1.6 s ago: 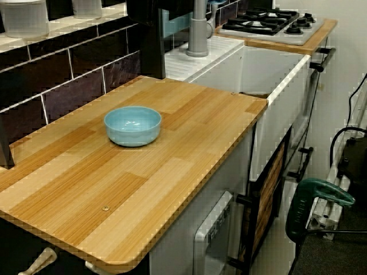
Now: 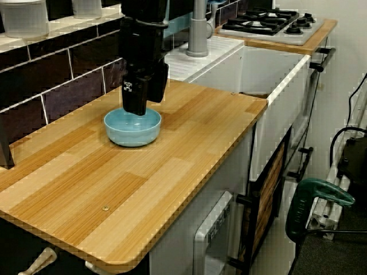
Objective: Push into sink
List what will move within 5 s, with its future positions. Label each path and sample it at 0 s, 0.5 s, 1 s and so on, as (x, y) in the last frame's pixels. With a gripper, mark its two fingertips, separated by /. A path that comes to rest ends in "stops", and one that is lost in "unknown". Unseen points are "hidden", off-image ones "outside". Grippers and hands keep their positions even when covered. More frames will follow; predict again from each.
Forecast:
light blue bowl: (133, 126) (134, 126) (136, 126) (144, 122) (182, 107) (206, 94) (225, 85) hidden hidden hidden hidden
black robot gripper: (135, 113)/(155, 101) (140, 117)/(159, 104) (144, 120)/(163, 108) (154, 120)/(172, 108) (188, 108)/(204, 98) (210, 96)/(224, 88) (229, 90)/(243, 84) (242, 92)/(257, 86) (247, 93)/(263, 85) stops

